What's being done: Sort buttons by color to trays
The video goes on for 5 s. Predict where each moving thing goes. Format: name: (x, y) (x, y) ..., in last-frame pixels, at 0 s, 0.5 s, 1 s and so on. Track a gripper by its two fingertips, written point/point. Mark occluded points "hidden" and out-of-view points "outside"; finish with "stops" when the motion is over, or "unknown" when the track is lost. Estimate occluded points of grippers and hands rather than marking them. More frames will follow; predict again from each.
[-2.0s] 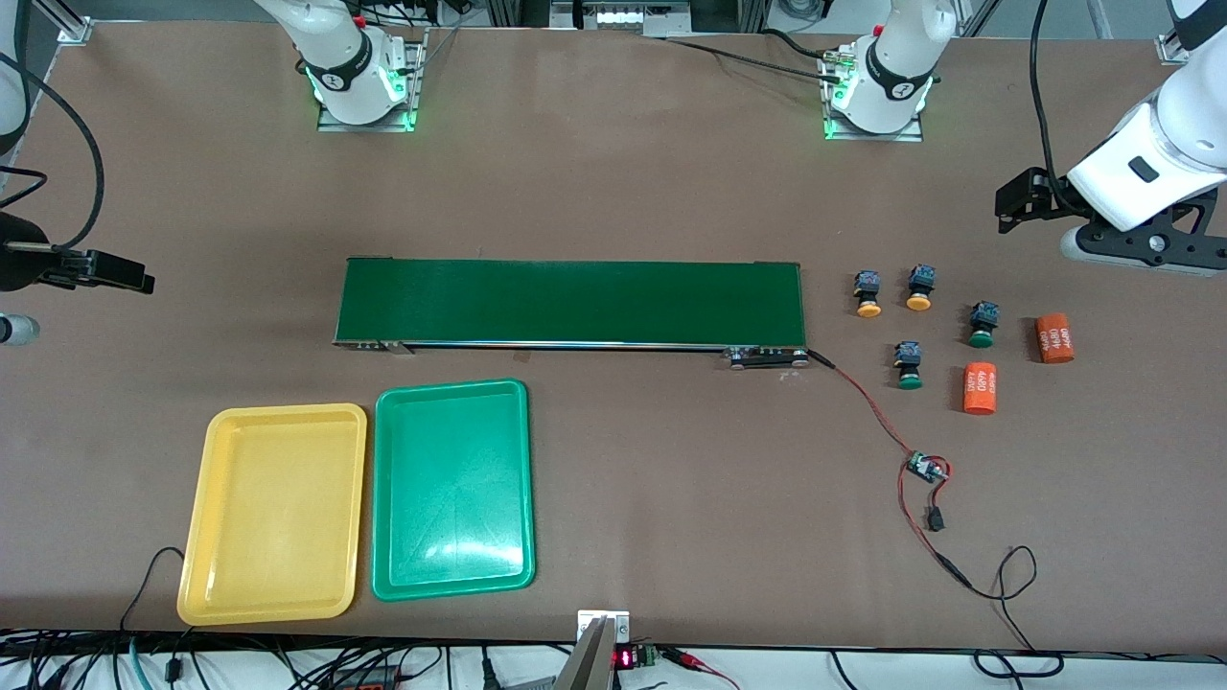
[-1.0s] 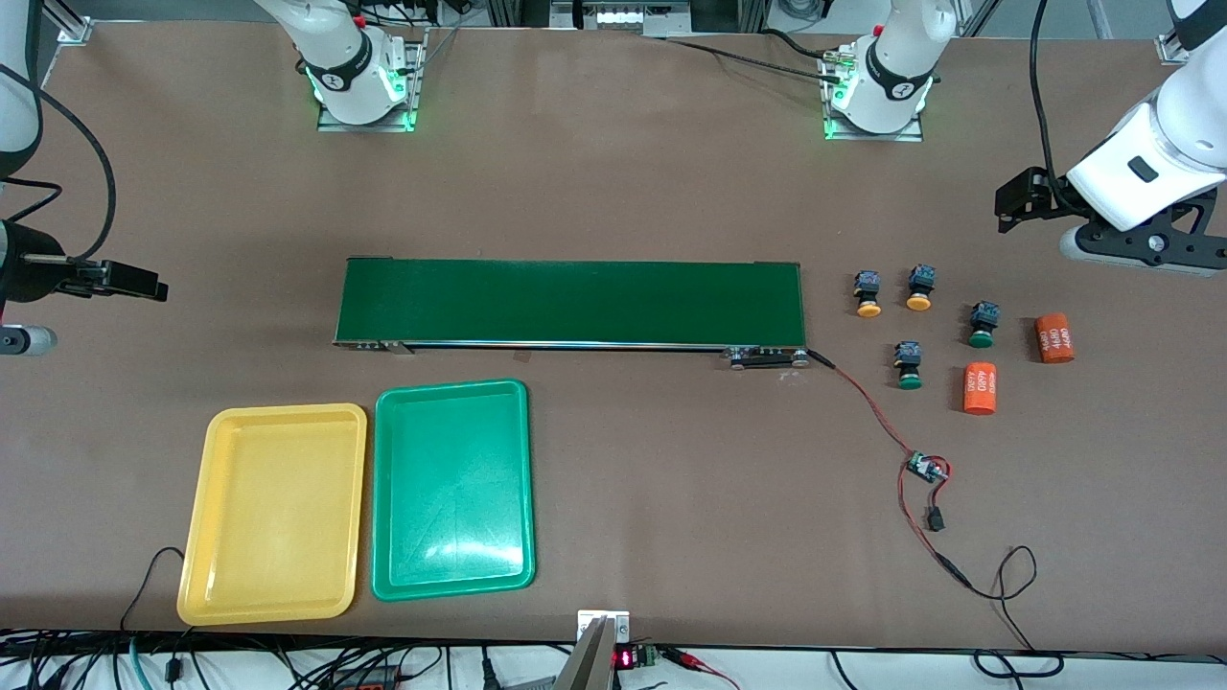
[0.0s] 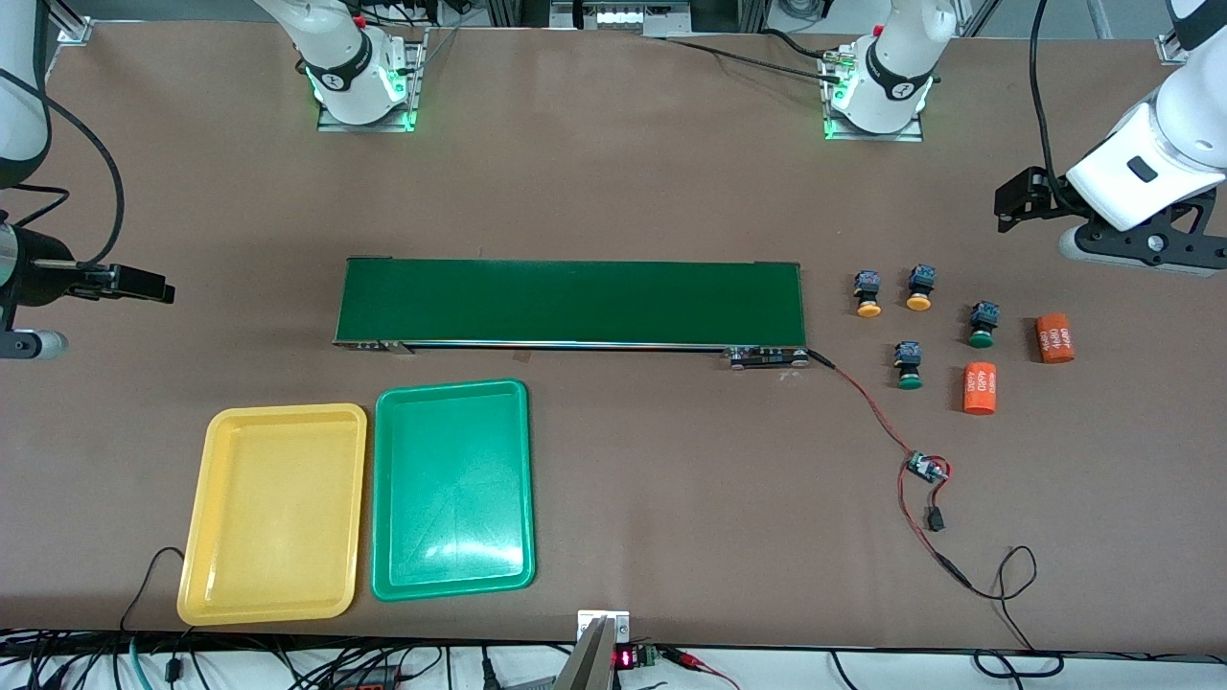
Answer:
robot's left gripper: (1003, 225)/(1086, 235) (1002, 224)/(1084, 234) (1000, 222)/(1082, 233) (1000, 221)/(1082, 232) (1000, 217)/(1082, 228) (1001, 216)/(1082, 227) (1001, 216)/(1082, 227) (1003, 217)/(1084, 227) (1010, 228)/(1093, 236) (1008, 251)/(1085, 255) (989, 339)/(1053, 342)
robot's right gripper: (102, 293)/(169, 296) (120, 298)/(187, 299) (145, 305)/(209, 305) (177, 310)/(240, 312) (194, 299)/(255, 301) (204, 284)/(263, 286) stops

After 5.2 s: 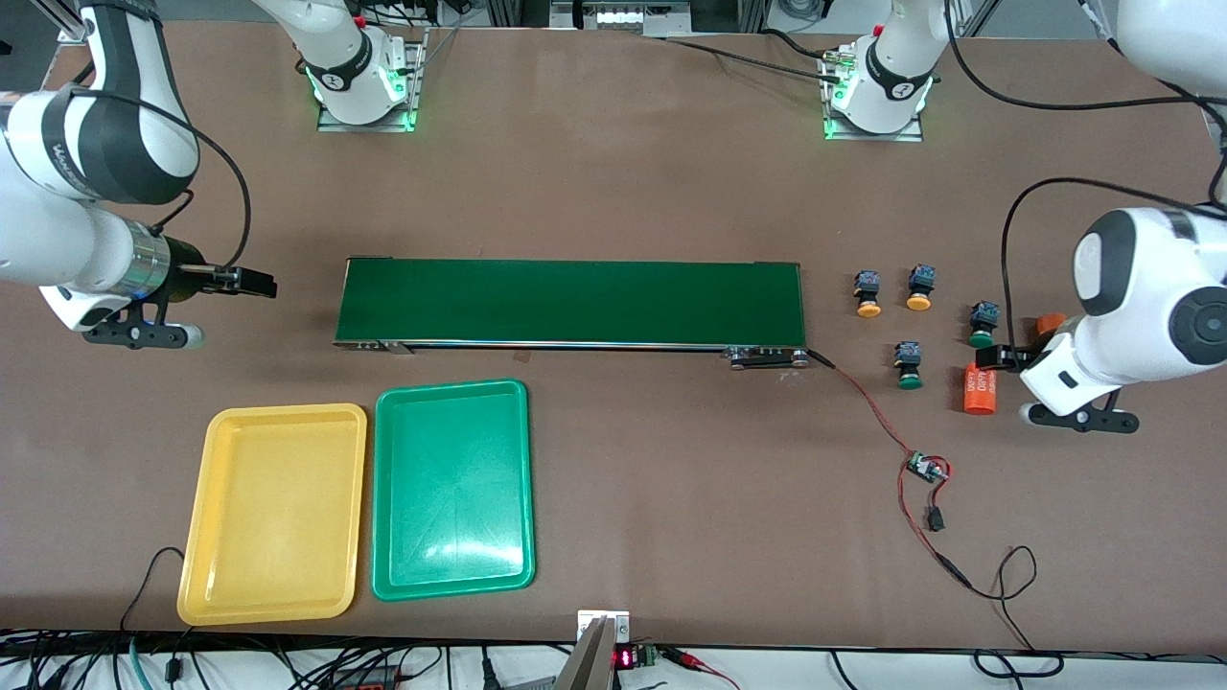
orange cylinder: (980, 387) (980, 387) (981, 384) (983, 381) (936, 365) (861, 336) (794, 308) (755, 294) (746, 288) (739, 288) (727, 289)
robot's left gripper: (985, 363)/(1046, 368) (970, 382)/(1025, 392) (959, 387)/(997, 395) (975, 379)/(1002, 388) (939, 346)/(963, 365) (857, 326)/(868, 354) (797, 297)/(800, 325) (756, 279)/(756, 306) (760, 272)/(759, 316) (813, 270)/(829, 324) (864, 288)/(902, 335)
robot's right gripper: (213, 287)/(271, 291) (219, 294)/(276, 299) (230, 303)/(285, 307) (226, 303)/(281, 308) (227, 305)/(283, 309) (211, 296)/(268, 301) (195, 288)/(254, 293) (171, 280)/(228, 290) (130, 263)/(185, 278) (129, 264)/(185, 278) (140, 269)/(198, 276)

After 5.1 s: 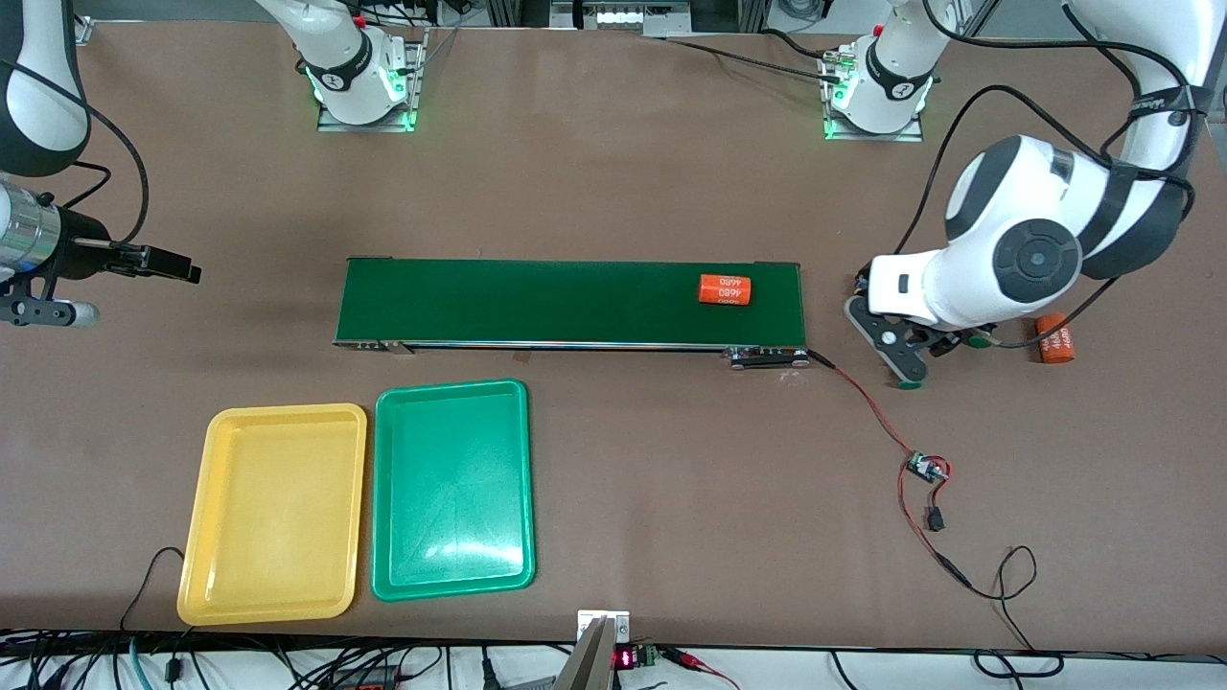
orange cylinder: (725, 289) (712, 289) (701, 289) (690, 289) (679, 289) (668, 289) (656, 289) (645, 289) (634, 289) (622, 289) (611, 289)
green push button: (907, 364) (907, 364) (907, 364) (907, 364) (907, 364) (909, 366) (913, 369) hidden hidden hidden (736, 295)
robot's left gripper: (870, 289)/(911, 335) (907, 303)/(967, 327) (954, 316)/(1015, 329) (952, 338)/(1013, 345) (902, 348)/(955, 356) (890, 349)/(930, 355) (895, 359)/(916, 362) (890, 345)/(913, 348) (778, 303)/(801, 305) (731, 283)/(752, 284) (726, 289)/(767, 289)
robot's right gripper: (138, 270)/(196, 276) (149, 276)/(209, 278) (150, 276)/(210, 279) (158, 278)/(218, 279) (182, 277)/(241, 279) (236, 281)/(297, 284) (260, 263)/(317, 265) (298, 244)/(355, 249) (323, 242)/(379, 248) (311, 245)/(367, 252) (282, 253)/(339, 259)

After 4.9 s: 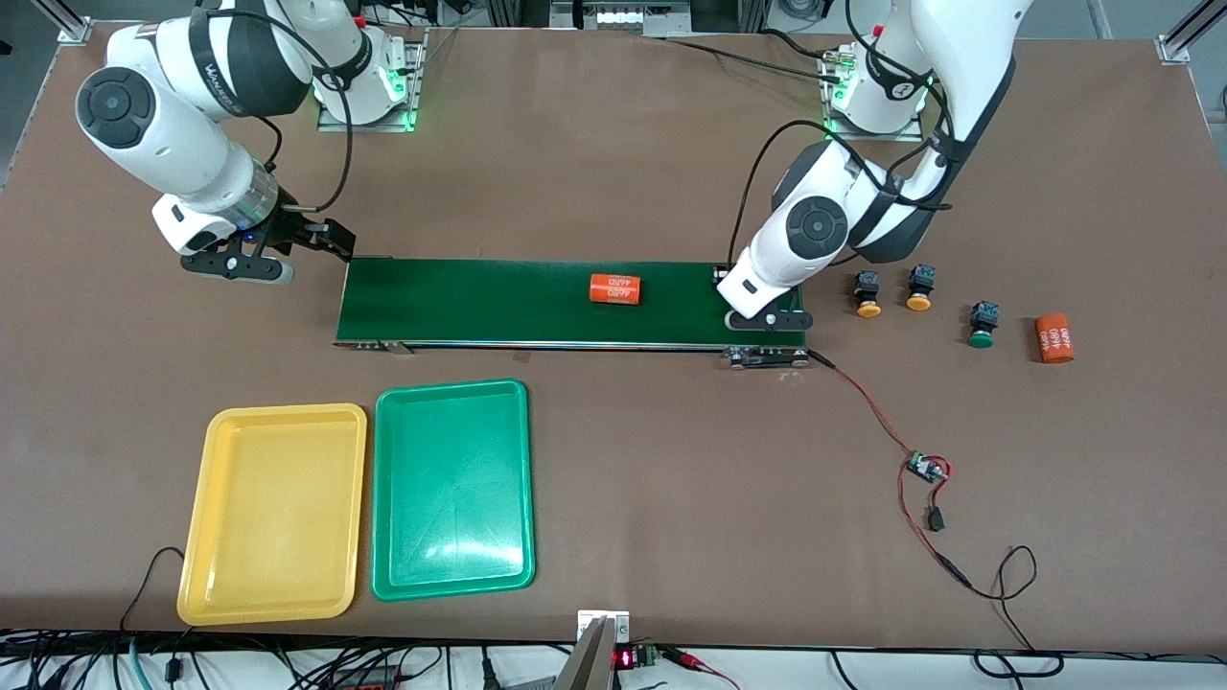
orange cylinder: (613, 289) (604, 289) (593, 289) (581, 289) (569, 288) (559, 288) (548, 288) (538, 288) (527, 288) (515, 288) (504, 288)
green push button: (738, 297) (727, 293) (717, 293) (706, 293) (694, 293) (683, 293) (673, 293) (662, 293) (651, 293) (640, 293) (629, 293)
green push button: (982, 324) (982, 324) hidden (982, 324) (981, 324) (980, 322) (979, 321) (978, 320) hidden hidden (742, 301)
robot's left gripper: (724, 287)/(757, 287) (795, 296)/(850, 286) (908, 316)/(963, 305) (961, 322)/(1017, 323) (959, 314)/(1010, 323) (964, 316)/(1009, 325) (970, 313)/(991, 318) (943, 307)/(965, 315) (808, 293)/(831, 297) (743, 292)/(765, 293) (734, 294)/(773, 295)
robot's right gripper: (289, 251)/(345, 257) (255, 258)/(312, 263) (258, 258)/(315, 262) (258, 258)/(316, 262) (247, 256)/(305, 261) (242, 249)/(300, 255) (242, 250)/(300, 256) (238, 253)/(296, 258) (268, 253)/(327, 259) (347, 263)/(404, 270) (404, 265)/(458, 273)

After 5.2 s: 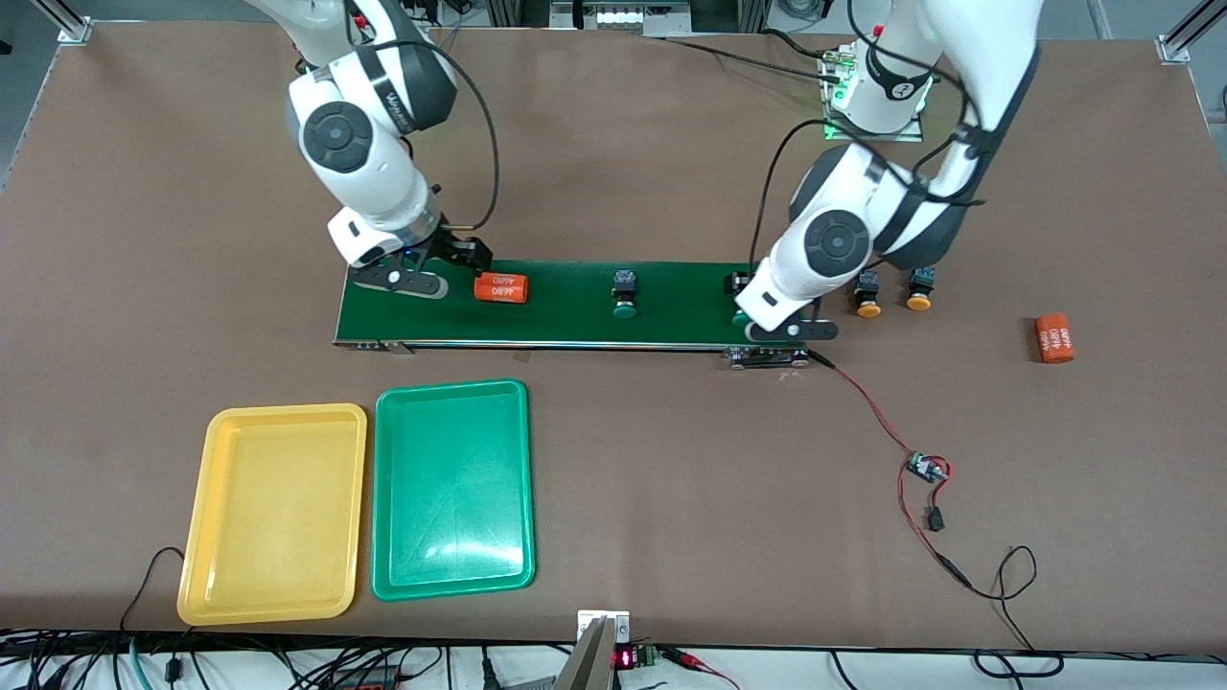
orange cylinder: (500, 288) (490, 288) (479, 288) (468, 288) (457, 288) (445, 286) (434, 286) (424, 286) (412, 286) (401, 286) (390, 285)
orange cylinder: (1054, 337) hidden hidden (1054, 337) (1054, 337) (1050, 337) (1027, 336) (974, 333) (875, 321) (795, 308) (757, 307)
green push button: (625, 293) (614, 293) (603, 293) (593, 293) (580, 293) (569, 293) (559, 293) (548, 293) (536, 293) (529, 293) hidden
green push button: (742, 301) (733, 301) (723, 301) (712, 301) (701, 301) (690, 301) (679, 301) (668, 301) (657, 301) (645, 301) (633, 301)
robot's left gripper: (741, 289)/(792, 288) (862, 314)/(916, 297) (977, 323)/(1036, 318) (1043, 345)/(1102, 351) (1029, 335)/(1083, 342) (1031, 335)/(1060, 340) (1025, 319)/(1053, 327) (980, 311)/(1001, 331) (877, 307)/(887, 334) (789, 306)/(792, 333) (758, 297)/(760, 323)
robot's right gripper: (424, 263)/(478, 272) (452, 257)/(505, 264) (474, 258)/(527, 260) (478, 263)/(531, 264) (488, 264)/(541, 264) (501, 266)/(554, 268) (504, 268)/(555, 273) (508, 269)/(559, 273) (507, 281)/(557, 283) (513, 293)/(537, 294) (494, 323)/(517, 325)

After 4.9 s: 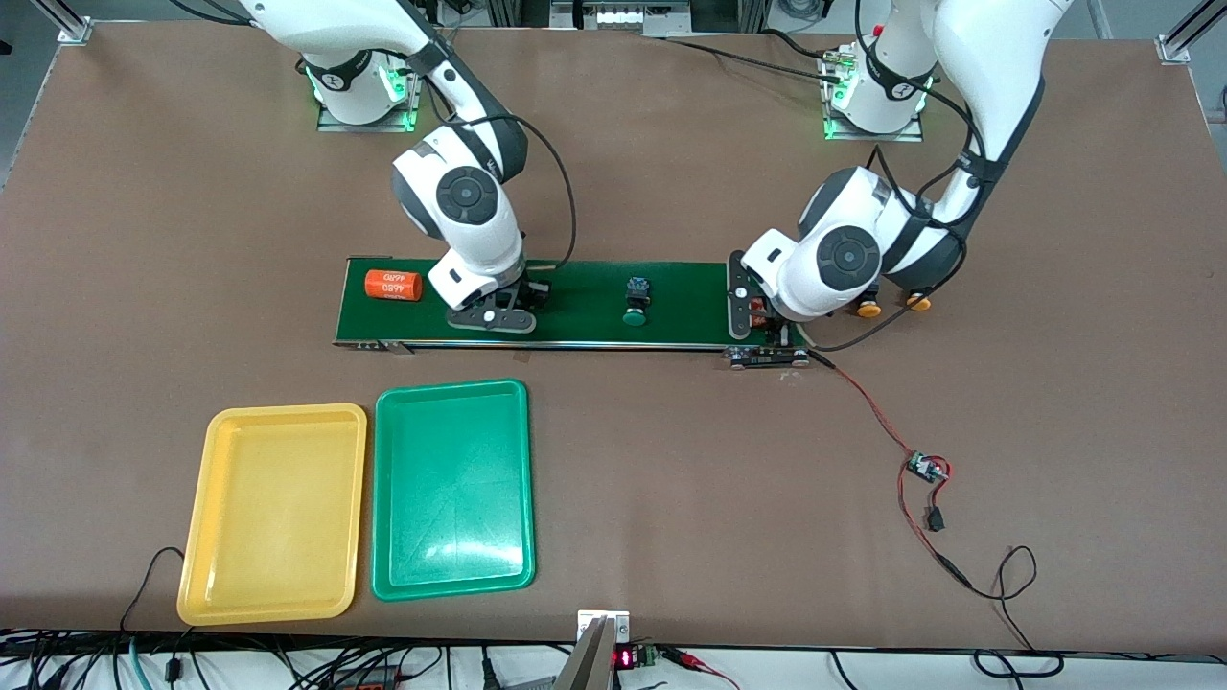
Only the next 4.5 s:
orange cylinder: (393, 286) (381, 284) (372, 284) hidden hidden hidden hidden (288, 305) stops
orange cylinder: (759, 307) (751, 306) (740, 303) (729, 301) (717, 301) (706, 301) (694, 301) (683, 301) (672, 301) (659, 301)
green push button: (637, 301) (624, 301) (613, 301) (602, 301) (588, 301) (577, 301) (566, 300) (555, 299) (543, 299) (531, 299)
robot's left gripper: (763, 299)/(764, 326) (757, 294)/(758, 324) (765, 286)/(769, 337) (835, 279)/(859, 331) (898, 283)/(949, 312) (877, 276)/(931, 286) (850, 281)/(899, 286) (840, 287)/(887, 290) (852, 290)/(873, 291) (875, 282)/(898, 284)
robot's right gripper: (502, 310)/(525, 312) (436, 365)/(461, 367) (405, 399)/(430, 400) (412, 416)/(435, 415) (404, 429)/(428, 427) (399, 431)/(437, 428) (391, 426)/(439, 422) (372, 380)/(427, 378) (411, 328)/(464, 335) (451, 306)/(503, 313)

